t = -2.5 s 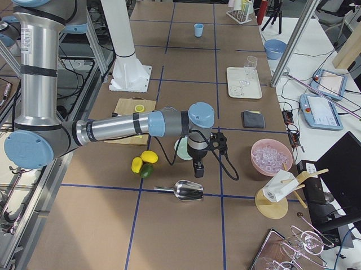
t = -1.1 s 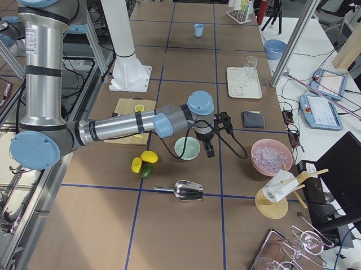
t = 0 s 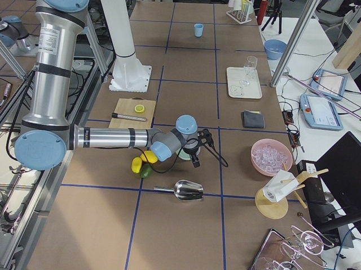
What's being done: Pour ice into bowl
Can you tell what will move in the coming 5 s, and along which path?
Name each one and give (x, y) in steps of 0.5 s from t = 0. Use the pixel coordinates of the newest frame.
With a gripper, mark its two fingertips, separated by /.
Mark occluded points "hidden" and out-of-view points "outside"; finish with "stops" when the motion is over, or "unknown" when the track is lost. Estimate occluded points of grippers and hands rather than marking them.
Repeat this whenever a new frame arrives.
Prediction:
light green bowl: (187, 148) (187, 148) (186, 147) (186, 141) (198, 103) (198, 86) (197, 70) (196, 57) (195, 58) stops
robot's right gripper: (190, 151)/(195, 166) (186, 152)/(192, 166) (187, 156)/(189, 161) (191, 146)/(192, 147) (200, 109)/(201, 110) (199, 76)/(199, 76) (195, 64)/(195, 65) (194, 65)/(194, 65) (192, 65)/(192, 68) (203, 57)/(202, 66) (218, 72)/(220, 82)

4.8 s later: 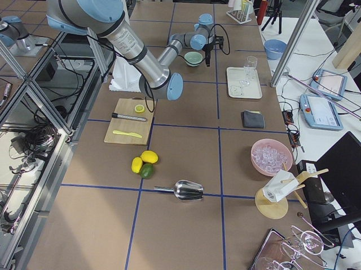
robot's left gripper: outside outside outside outside/(211, 2) (205, 12)/(202, 17) (195, 20)/(193, 25) (191, 26)/(190, 31) (193, 29)/(192, 34) (195, 31)/(194, 37) stops
robot's right gripper: (212, 61)/(213, 71) (226, 87)/(231, 99) (233, 120)/(242, 134) (228, 138)/(236, 154) (222, 145)/(229, 161) (218, 148)/(226, 165) stops

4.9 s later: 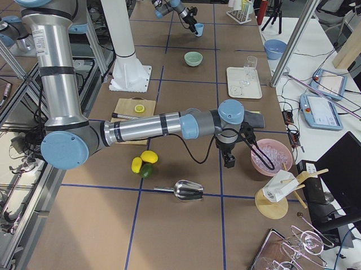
light blue cup: (199, 30) (200, 30) (201, 29) (204, 26) (208, 23) (210, 25) (210, 30) (208, 36) (206, 42) stops
robot's left gripper: (197, 30)/(196, 36) (199, 32)/(197, 37) (201, 32)/(200, 35) (204, 28)/(202, 32) (210, 24)/(206, 30) (214, 26)/(210, 31) (215, 30)/(210, 37) (212, 39)/(208, 47) (211, 40)/(207, 47) (210, 38)/(207, 45) (210, 37)/(207, 42)
robot's right gripper: (219, 148)/(226, 165) (220, 148)/(227, 165) (220, 148)/(227, 165) (220, 148)/(227, 165) (220, 149)/(227, 166) (219, 150)/(226, 167) (214, 158)/(219, 177) (214, 160)/(219, 178) (213, 160)/(218, 179) (212, 162)/(216, 181) (211, 163)/(215, 182)

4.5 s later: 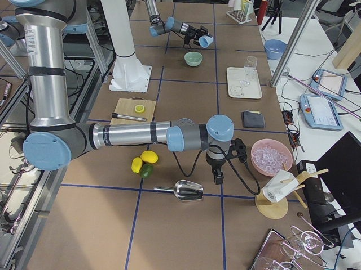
light blue cup: (206, 41) (205, 41) (204, 41) (204, 40) (203, 39) (203, 38) (202, 36) (201, 33) (204, 30) (205, 27) (204, 26)
robot's left gripper: (210, 38)/(207, 45) (210, 37)/(207, 42) (208, 37)/(206, 42) (207, 38)/(205, 42) (207, 38)/(205, 42) (207, 35)/(205, 41) (206, 34)/(203, 42) (205, 34)/(202, 42) (207, 35)/(203, 40) (207, 25)/(205, 30) (204, 25)/(204, 29)

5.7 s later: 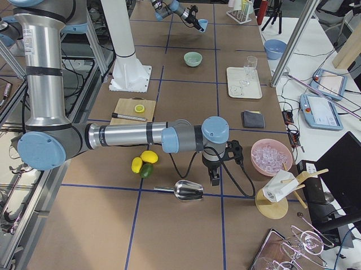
robot's left gripper: (201, 29)/(202, 33) (199, 31)/(199, 35) (197, 32)/(197, 36) (198, 28)/(198, 33) (200, 20)/(199, 25) (206, 11)/(203, 18) (210, 1)/(206, 9) outside/(200, 5) outside/(196, 1) stops
robot's right gripper: (209, 163)/(213, 182) (209, 162)/(213, 182) (208, 163)/(212, 182) (206, 162)/(210, 182) (206, 162)/(210, 182) (206, 161)/(210, 180) (209, 154)/(212, 173) (208, 138)/(210, 157) (207, 123)/(212, 140) (207, 82)/(211, 96) (198, 60)/(200, 72)

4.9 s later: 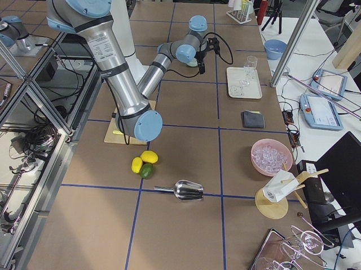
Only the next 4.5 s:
light green bowl: (193, 59) (193, 59) (193, 59) (193, 59) (193, 58) (196, 53) (201, 51) (211, 60) (207, 92) (204, 115)
robot's right gripper: (198, 61)/(201, 73) (200, 52)/(201, 62) (198, 53)/(198, 62) (196, 59)/(196, 67) (194, 62)/(195, 67) (194, 64)/(194, 64) (201, 54)/(201, 55) (213, 66)/(214, 67) (213, 103)/(213, 103) (201, 134)/(201, 135)

